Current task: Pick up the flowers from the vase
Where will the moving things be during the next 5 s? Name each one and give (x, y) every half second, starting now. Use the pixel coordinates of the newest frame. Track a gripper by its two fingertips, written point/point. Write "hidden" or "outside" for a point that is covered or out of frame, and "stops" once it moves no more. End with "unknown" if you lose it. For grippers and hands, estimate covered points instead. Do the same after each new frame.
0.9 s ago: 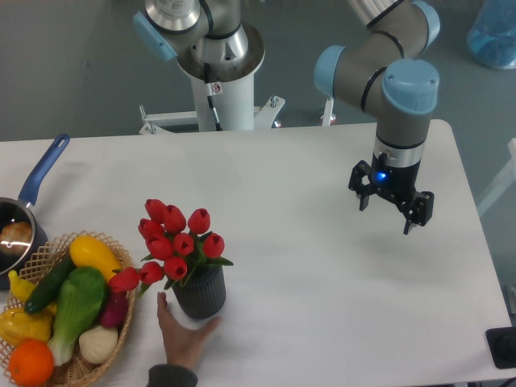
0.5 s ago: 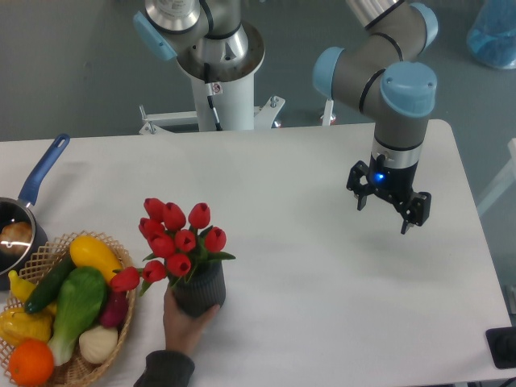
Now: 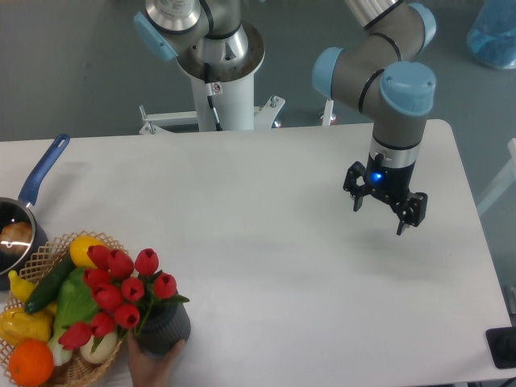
bunch of red tulips: (123, 298) (121, 298) (121, 298) (121, 298) (121, 298) (121, 298) (117, 303) (115, 306) (126, 292) (140, 276) (177, 255)
dark grey ribbed vase: (160, 321) (160, 322) (160, 322) (160, 322) (160, 322) (160, 322) (159, 318) (157, 311) (155, 307) stops
gripper: (400, 230)/(360, 209) (366, 243)/(327, 219) (304, 264)/(264, 239) (251, 271)/(212, 242) (205, 284)/(165, 249) (182, 310)/(141, 273) (150, 313)/(121, 281) (136, 296)/(136, 296) (139, 286)/(139, 286) (144, 263)/(144, 263) (159, 239)/(159, 239)

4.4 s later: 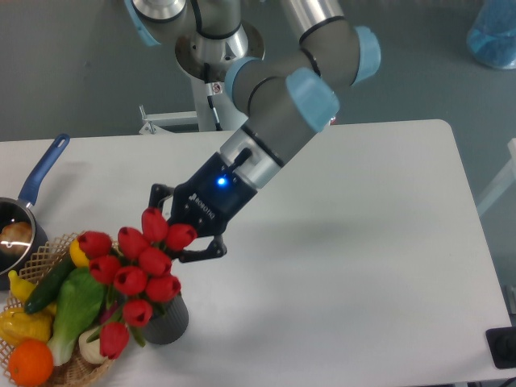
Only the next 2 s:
bunch of red tulips: (136, 278) (173, 257) (209, 236) (271, 228) (335, 236)
gripper: (143, 267)/(143, 267) (157, 240)/(157, 240) (175, 222)/(175, 222) (264, 219)/(264, 219) (365, 230)/(365, 230)

